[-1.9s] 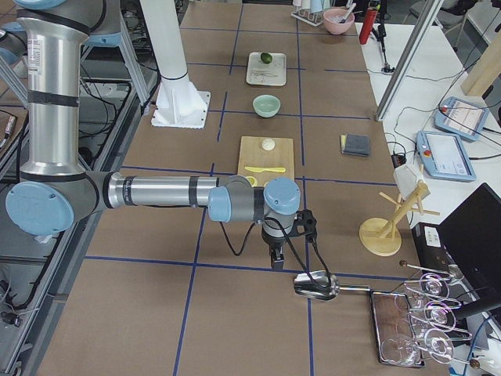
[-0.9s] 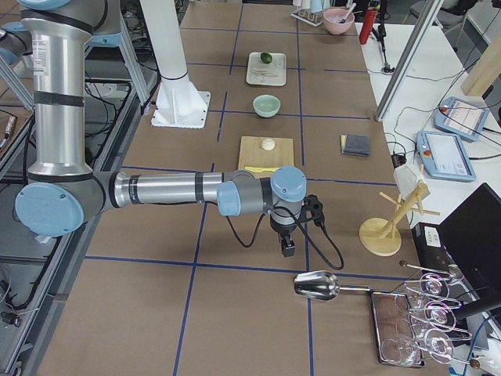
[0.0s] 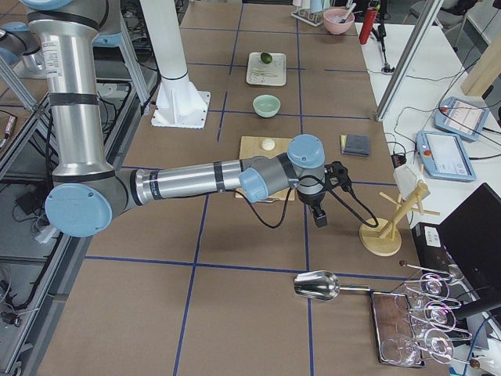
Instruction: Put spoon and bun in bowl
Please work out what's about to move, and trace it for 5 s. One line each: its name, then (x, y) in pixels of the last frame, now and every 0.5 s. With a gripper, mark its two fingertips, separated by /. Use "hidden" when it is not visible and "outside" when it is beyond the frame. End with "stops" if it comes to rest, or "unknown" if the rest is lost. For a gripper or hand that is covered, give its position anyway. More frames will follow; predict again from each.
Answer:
white spoon: (264, 74) (264, 74) (264, 74) (264, 74) (264, 74) (264, 74) (264, 75) (264, 75) (266, 79) (271, 91) (271, 95)
robot's left gripper: outside (298, 19)/(291, 24) (286, 47)/(283, 53) (275, 67)/(273, 74) (272, 72)/(271, 78) (271, 72)/(270, 77) (271, 73)/(270, 77) (271, 74)/(271, 75) (274, 79)/(275, 81) (277, 90)/(279, 92) (273, 96)/(275, 98)
robot's right gripper: (309, 200)/(319, 223) (312, 208)/(323, 231) (312, 213)/(323, 237) stops

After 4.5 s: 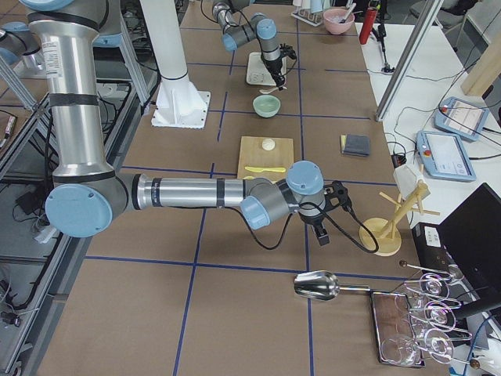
white spoon: (271, 91) (271, 95) (271, 99) (272, 103) hidden hidden hidden (272, 103) stops
robot's left gripper: (277, 89)/(279, 91) (273, 96)/(275, 98) (271, 91)/(274, 97) (287, 55)/(283, 65) (311, 3)/(303, 12) outside outside outside outside stops
robot's right gripper: (311, 215)/(322, 239) (311, 215)/(322, 239) (311, 215)/(322, 238) (315, 202)/(325, 225) (314, 165)/(325, 186) (310, 130)/(320, 149) (293, 115)/(300, 130) (273, 122)/(278, 135) (265, 139)/(269, 151) stops

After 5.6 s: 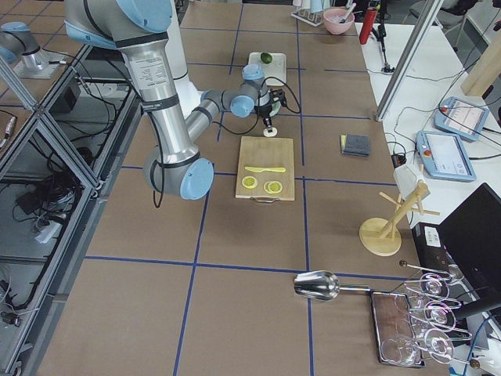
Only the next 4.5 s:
white round bun: (270, 132) (270, 114) (270, 103) (268, 106) stops
robot's right gripper: (270, 129)/(270, 131) (270, 98)/(270, 100) (269, 101)/(270, 105) (269, 95)/(271, 106) (291, 98)/(296, 110) (314, 133)/(327, 147) (311, 196)/(323, 216) (294, 218)/(301, 243) (291, 223)/(298, 248) (290, 225)/(296, 250)

